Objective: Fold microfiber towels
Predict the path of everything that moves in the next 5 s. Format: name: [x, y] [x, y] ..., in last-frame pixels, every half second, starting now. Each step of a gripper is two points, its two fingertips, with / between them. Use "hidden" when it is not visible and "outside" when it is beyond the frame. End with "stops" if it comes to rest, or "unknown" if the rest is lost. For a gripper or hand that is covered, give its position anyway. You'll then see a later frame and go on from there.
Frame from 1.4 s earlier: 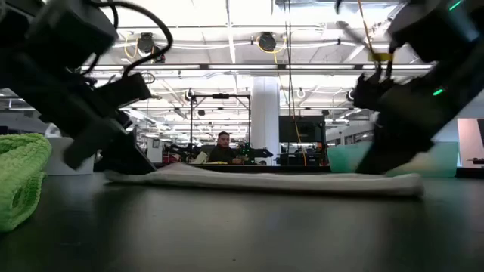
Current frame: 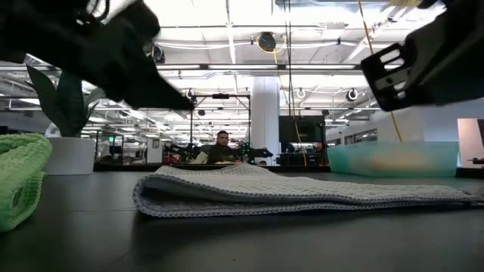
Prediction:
gray waffle-weave towel: [287, 193] [292, 192] [296, 192] [293, 187] [285, 181] [285, 180] [279, 170] [273, 161] [281, 164] [294, 170] [298, 160]
green towel: [15, 178] [17, 185] [19, 191] [20, 192] [21, 187] [20, 188] [16, 190] [12, 192] [11, 192] [10, 200] [9, 202]
left gripper: [189, 107]/[194, 105] [183, 149]/[197, 132] [176, 191]/[201, 159] [165, 202]/[188, 167] [149, 185]/[171, 156] [137, 197]/[174, 159] [127, 206]/[168, 159] [117, 216]/[162, 160] [121, 217]/[159, 174] [162, 232]/[206, 179] [178, 238]/[222, 175]
right gripper: outside outside outside [428, 136]/[466, 134] [434, 169]/[482, 176] [427, 165]/[469, 174] [409, 144]/[432, 146] [392, 124]/[395, 117] [404, 121]/[403, 113] [407, 122]/[406, 115] [403, 108]/[402, 100]

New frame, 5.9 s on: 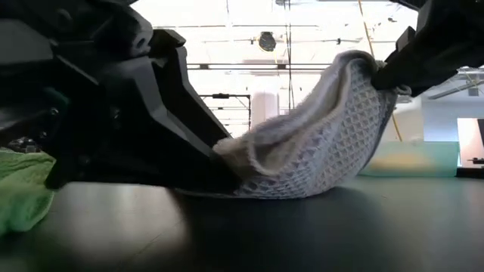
gray waffle-weave towel: [309, 144] [306, 144] [301, 144] [287, 146] [281, 147] [281, 147] [282, 149] [283, 152] [284, 153] [282, 136] [279, 142]
left gripper: [237, 186]/[239, 153] [239, 175]/[232, 150] [223, 173]/[216, 154] [195, 136]/[187, 114] [193, 102]/[185, 86] [209, 71]/[203, 66] [219, 118]/[210, 108] [229, 164]/[218, 150] [249, 147]/[240, 139] [230, 96]/[226, 90] [197, 115]/[197, 109]
right gripper: [374, 83]/[376, 78] [378, 95]/[379, 89] [379, 99]/[380, 92] [357, 115]/[358, 109] [349, 122]/[351, 116] [351, 124]/[352, 118] [351, 124]/[352, 118] [351, 124]/[352, 118] [356, 124]/[357, 118] [385, 124]/[386, 117] [412, 126]/[409, 118]

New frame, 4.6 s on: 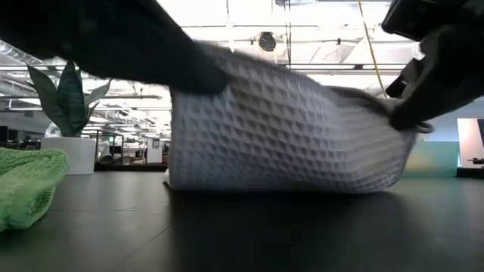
gray waffle-weave towel: [281, 131] [278, 145] [269, 155] [259, 164] [253, 170] [253, 170] [259, 131] [341, 164] [305, 170] [299, 172] [302, 173]
left gripper: [225, 85]/[221, 79] [190, 123]/[191, 117] [189, 133]/[191, 127] [187, 142]/[190, 136] [187, 148]/[190, 141] [186, 146]/[189, 140] [149, 87]/[156, 79] [158, 78]/[166, 71] [137, 167]/[163, 152] [150, 184]/[159, 172] [164, 160]/[165, 174]
right gripper: [392, 124]/[393, 116] [417, 126]/[413, 119] [384, 143]/[376, 137] [351, 160]/[340, 155] [333, 171]/[321, 166] [339, 172]/[331, 167] outside outside [318, 122]/[322, 123] [322, 123]/[326, 125] [331, 126]/[335, 127]

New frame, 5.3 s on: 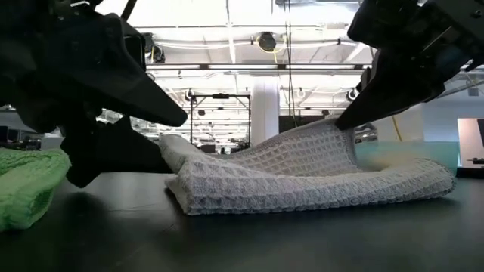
gray waffle-weave towel: [302, 173] [301, 172] [286, 167] [272, 157] [271, 160] [264, 165] [263, 165] [264, 168] [266, 175] [263, 177] [257, 178]
left gripper: [184, 120]/[180, 168] [193, 131]/[180, 162] [177, 136]/[172, 144] [178, 124]/[175, 127] [188, 141]/[185, 142] [189, 155]/[186, 155] [194, 146]/[192, 147] [196, 154]/[194, 155] [201, 156]/[195, 161] [194, 157]/[190, 162] [179, 160]/[180, 161]
right gripper: [337, 125]/[341, 126] [343, 122]/[347, 124] [341, 117]/[344, 119] [311, 103]/[315, 105] [306, 111]/[310, 113] [302, 124]/[305, 125] [305, 128]/[309, 129] [306, 137]/[310, 139] [304, 155]/[309, 158] [295, 164]/[299, 166] [278, 152]/[282, 154]

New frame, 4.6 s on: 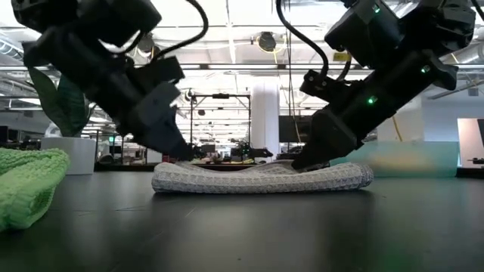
gray waffle-weave towel: [262, 178] [256, 178] [255, 178] [255, 178] [255, 178] [243, 180] [234, 181] [233, 181] [233, 181] [229, 181] [220, 179]
left gripper: [192, 157]/[189, 162] [176, 160]/[177, 161] [164, 161]/[168, 158] [154, 172]/[158, 169] [171, 164]/[175, 160] [172, 149]/[176, 146] [156, 162]/[161, 159] [161, 160]/[166, 155] [179, 144]/[183, 139] [196, 137]/[200, 131] [203, 128]/[208, 119]
right gripper: [293, 165]/[297, 167] [274, 149]/[278, 151] [270, 149]/[274, 151] [275, 157]/[279, 159] [266, 134]/[270, 136] [278, 148]/[277, 146] [298, 154]/[297, 150] [300, 141]/[299, 137] [321, 131]/[319, 125] [340, 94]/[331, 86] [331, 124]/[307, 118]

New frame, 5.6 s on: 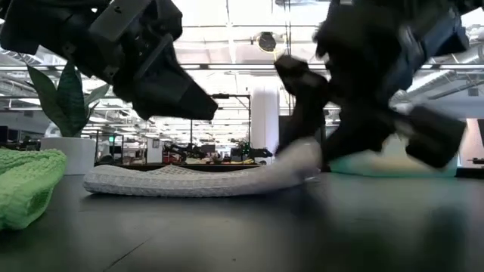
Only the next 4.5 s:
gray waffle-weave towel: [208, 178] [223, 154] [225, 159] [216, 164] [206, 170] [204, 171] [213, 164] [221, 158] [226, 144] [230, 128]
left gripper: [211, 118]/[216, 106] [213, 51]/[212, 45] [253, 101]/[257, 92] [255, 108]/[259, 99] [257, 115]/[262, 107] [260, 119]/[263, 112] [262, 121]/[262, 114] [265, 124]/[262, 115] [259, 91]/[255, 83] [250, 49]/[247, 43]
right gripper: [321, 161]/[278, 155] [286, 104]/[280, 92] [293, 115]/[285, 100] [291, 136]/[287, 115] [289, 158]/[290, 131] [284, 162]/[287, 135] [275, 141]/[275, 123] [266, 120]/[264, 111] [309, 129]/[302, 117] [363, 145]/[352, 128]

